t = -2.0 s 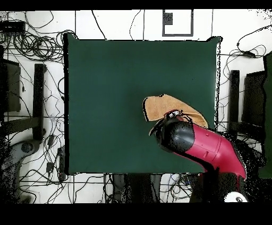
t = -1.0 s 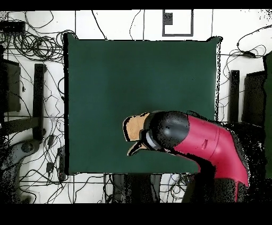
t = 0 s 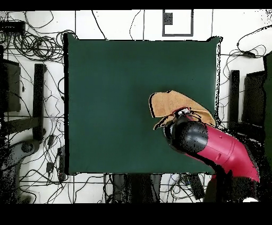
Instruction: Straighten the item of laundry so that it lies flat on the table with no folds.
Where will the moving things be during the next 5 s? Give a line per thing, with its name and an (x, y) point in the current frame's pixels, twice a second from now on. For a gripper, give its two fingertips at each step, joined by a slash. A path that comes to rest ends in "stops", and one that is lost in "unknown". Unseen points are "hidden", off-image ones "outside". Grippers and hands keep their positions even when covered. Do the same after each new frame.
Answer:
orange towel: (180, 112) (171, 112) (160, 115) (150, 118) (155, 111) (161, 105) (161, 99) (159, 97) (159, 94) (153, 98) (144, 115)
gripper: (187, 117)/(187, 118) (176, 120)/(176, 120) (161, 122)/(161, 123) (154, 119)/(154, 120) (159, 112)/(159, 112) (170, 106)/(170, 106) (169, 98)/(169, 99) (164, 97)/(164, 98) (166, 94)/(167, 94) (160, 105)/(160, 105) (150, 121)/(151, 122)

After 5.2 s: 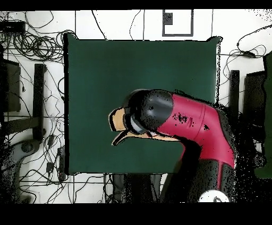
orange towel: (141, 123) (149, 114) (166, 101) (188, 89) (200, 78) (197, 68) (187, 59) (184, 55) (183, 53) (177, 55) (166, 61)
gripper: (152, 123)/(152, 124) (157, 117)/(158, 117) (176, 105)/(177, 105) (198, 91)/(198, 92) (205, 81)/(206, 82) (204, 73)/(205, 73) (188, 63)/(189, 64) (184, 58)/(184, 58) (184, 58)/(185, 58) (179, 61)/(179, 61) (165, 67)/(165, 67)

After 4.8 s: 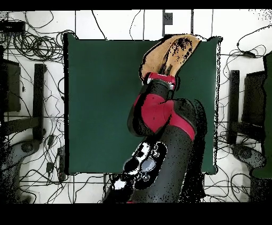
orange towel: (168, 58) (164, 65) (165, 71) (169, 78) (172, 86) (182, 98) (187, 107) stops
gripper: (168, 64)/(169, 64) (163, 72)/(164, 72) (168, 80)/(169, 80) (171, 90)/(172, 90) (177, 101)/(178, 102) (188, 113)/(189, 113) (195, 116)/(205, 119) (207, 117)/(218, 121) (206, 116)/(216, 120) (205, 121)/(212, 127) (190, 111)/(197, 117)

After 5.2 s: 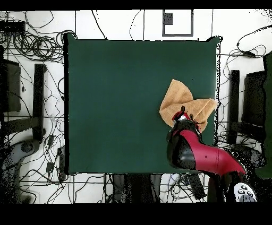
gripper: (187, 109)/(193, 115) (186, 107)/(191, 113) (185, 98)/(189, 105) (186, 92)/(190, 98) (188, 94)/(192, 101) (189, 98)/(192, 104) (186, 98)/(189, 104) (184, 96)/(187, 102) (181, 97)/(184, 103) (174, 98)/(177, 105) (168, 97)/(171, 103)

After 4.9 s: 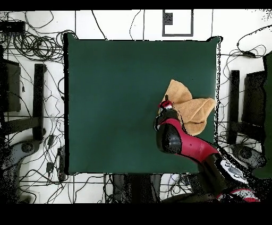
orange towel: (186, 108) (186, 108) (186, 108) (186, 108) (186, 108) (187, 107) (186, 107) (184, 107) (183, 106) (181, 106) (180, 105)
gripper: (169, 97)/(172, 103) (165, 97)/(169, 104) (173, 101)/(177, 108) (180, 104)/(183, 112) (179, 106)/(182, 113) (180, 106)/(183, 112) (176, 103)/(180, 110) (170, 102)/(174, 108) (170, 102)/(174, 108) (167, 100)/(171, 107) (165, 98)/(169, 104)

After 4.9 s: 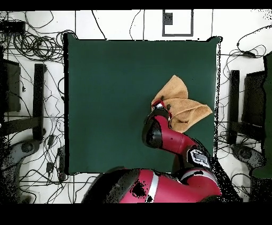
orange towel: (180, 105) (178, 104) (175, 103) (171, 101) (169, 100) (168, 100) (168, 100) (164, 99) (161, 99) (158, 98) (157, 98)
gripper: (165, 98)/(169, 104) (164, 96)/(167, 102) (162, 94)/(166, 101) (157, 91)/(160, 98) (154, 89)/(157, 96) (154, 89)/(157, 96) (154, 89)/(157, 96) (149, 88)/(152, 95) (146, 87)/(149, 94) (144, 87)/(146, 95) (138, 90)/(140, 98)

